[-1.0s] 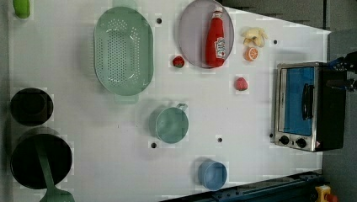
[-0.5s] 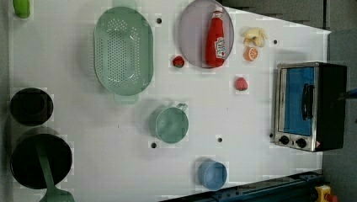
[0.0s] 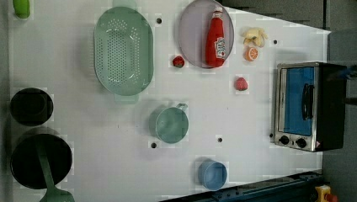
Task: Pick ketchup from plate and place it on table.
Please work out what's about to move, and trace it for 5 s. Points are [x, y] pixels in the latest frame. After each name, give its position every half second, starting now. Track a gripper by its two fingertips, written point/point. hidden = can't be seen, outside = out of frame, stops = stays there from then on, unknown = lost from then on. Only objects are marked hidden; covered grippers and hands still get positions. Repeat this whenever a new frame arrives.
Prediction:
red ketchup bottle: [216, 40] [216, 40] [216, 40] [216, 40] [214, 39] [212, 33] [214, 30] [241, 21] [277, 25] [286, 51] [263, 79]
black robot gripper: [329, 78]/[343, 100] [269, 70]/[287, 84] [248, 55]/[254, 63] [228, 49]/[226, 53] [214, 53]/[210, 56] [210, 51]/[206, 53] [212, 47]/[208, 49] [237, 39]/[233, 41] [268, 45]/[264, 47] [277, 70]/[273, 72] [258, 93]/[255, 96]

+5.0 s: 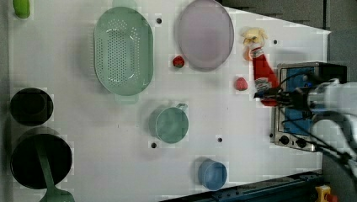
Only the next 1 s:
red ketchup bottle: [264, 78] [251, 87] [237, 96]
black robot gripper: [258, 94]/[254, 96] [264, 89]/[269, 96] [271, 84]/[284, 96]

